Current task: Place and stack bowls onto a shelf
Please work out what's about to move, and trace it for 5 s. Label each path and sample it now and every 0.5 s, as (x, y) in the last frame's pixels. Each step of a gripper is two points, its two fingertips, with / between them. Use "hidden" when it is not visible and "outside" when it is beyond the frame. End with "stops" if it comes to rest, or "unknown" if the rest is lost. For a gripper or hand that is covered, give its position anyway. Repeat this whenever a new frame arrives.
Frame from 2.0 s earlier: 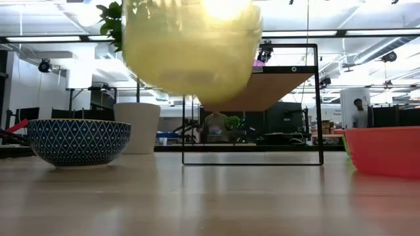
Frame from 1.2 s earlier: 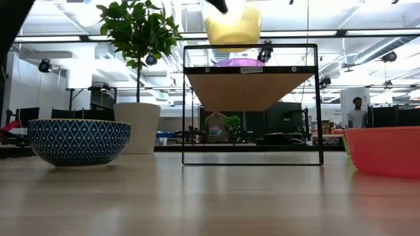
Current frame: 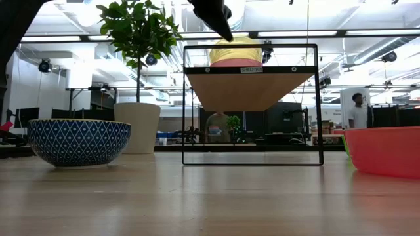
yellow plastic bowl: (236, 55) (236, 64) stops
dark blue patterned bowl: (79, 142) (79, 142) (79, 142) (79, 142) (79, 142) (79, 142) (79, 142) (82, 133) (95, 87) (108, 41) (143, 18)
robot's left gripper: (229, 39)/(228, 38) (233, 12)/(232, 11) (212, 16)/(212, 16) outside outside (103, 59)/(103, 59) (78, 81)/(72, 77) (61, 139)/(32, 135) (52, 150)/(49, 150) (70, 47)/(69, 47) outside
robot's right gripper: outside outside outside outside (278, 3)/(278, 4) outside (280, 8)/(280, 9) (281, 13)/(281, 13) (282, 16)/(282, 16) (296, 49)/(296, 49) (298, 25)/(298, 25)

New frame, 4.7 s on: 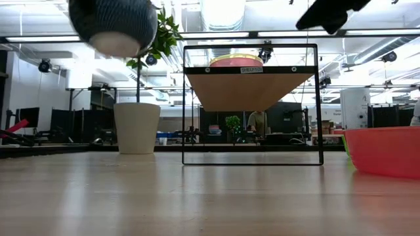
dark blue patterned bowl: (114, 22) (163, 15) (213, 9) (219, 26) (226, 44) (232, 62) hidden hidden hidden hidden hidden
robot's left gripper: (93, 18)/(92, 18) outside (215, 3)/(214, 2) (231, 39)/(231, 39) (233, 59)/(233, 59) (231, 63)/(231, 63) (234, 61)/(234, 61) (238, 57)/(238, 57) (224, 51)/(224, 51) (219, 69)/(219, 69) (211, 27)/(210, 25)
robot's right gripper: (295, 35)/(295, 35) (299, 20)/(299, 20) (304, 26)/(304, 26) (305, 27)/(305, 27) (306, 29)/(306, 29) (306, 28)/(306, 29) (307, 29)/(307, 30) (307, 30)/(307, 30) (308, 32)/(307, 32) (308, 32)/(307, 32) (305, 28)/(305, 28)

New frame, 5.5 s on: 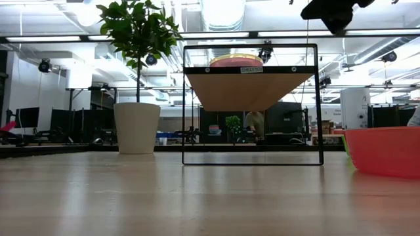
lime green plastic bowl: (369, 146) (369, 146) (369, 146) (369, 146) (369, 146) hidden (330, 72) (267, 41) (242, 50) (237, 64) (237, 65)
robot's left gripper: outside outside outside outside outside outside outside outside outside (135, 5)/(133, 0) outside
robot's right gripper: (301, 22)/(300, 22) (336, 76)/(336, 76) (363, 103)/(364, 103) (343, 126)/(351, 125) (343, 143)/(350, 140) (353, 148)/(353, 148) (327, 88)/(327, 88) (253, 23)/(253, 23) (235, 39)/(235, 40) (239, 39)/(240, 40) (243, 31)/(244, 34)

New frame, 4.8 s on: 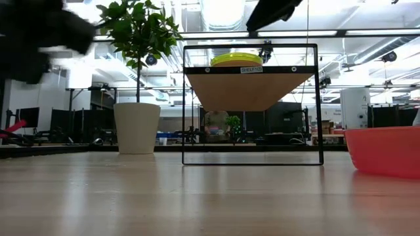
light gray patterned bowl: hidden hidden hidden hidden hidden (165, 9) (180, 12) (204, 19) (222, 38) (231, 58) (233, 62)
robot's left gripper: (36, 85)/(36, 81) outside outside outside outside outside outside (210, 6)/(210, 6) (218, 31)/(218, 31) (225, 59)/(225, 59) (229, 61)/(229, 61)
robot's right gripper: (246, 36)/(247, 38) (250, 33)/(251, 36) (255, 34)/(255, 38) (255, 34)/(255, 38) (260, 44)/(259, 47) (269, 49)/(266, 53) (274, 54)/(271, 58) (277, 51)/(274, 56) stops

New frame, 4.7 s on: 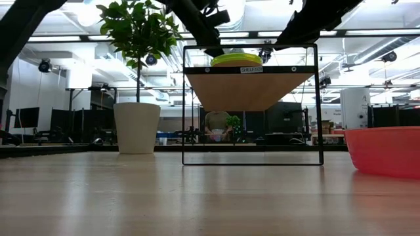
robot's left gripper: (226, 61)/(226, 61) (228, 62)/(228, 62) (227, 62)/(227, 62) (229, 49)/(229, 49) (226, 54)/(226, 55) (224, 43)/(224, 43) (215, 26)/(214, 26) (227, 51)/(227, 51) (229, 52)/(229, 52) (218, 46)/(218, 46) (206, 66)/(206, 66)
robot's right gripper: (277, 51)/(273, 55) (277, 51)/(273, 55) (277, 51)/(273, 55) (277, 51)/(273, 55) (277, 51)/(273, 55) (277, 51)/(273, 56) (275, 50)/(272, 55) (275, 50)/(272, 55) (275, 50)/(272, 55) (271, 53)/(270, 57) (267, 42)/(267, 42)

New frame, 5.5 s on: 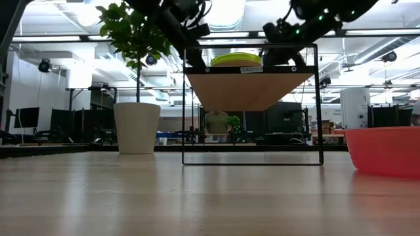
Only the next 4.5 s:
robot's left gripper: (208, 71)/(208, 71) (209, 77)/(209, 77) (213, 74)/(213, 74) (209, 75)/(209, 75) (208, 46)/(208, 46) outside outside outside outside outside
robot's right gripper: (261, 65)/(261, 65) (255, 76)/(255, 76) (253, 82)/(253, 82) (256, 78)/(256, 78) (271, 56)/(271, 56) outside outside outside outside outside/(405, 155)

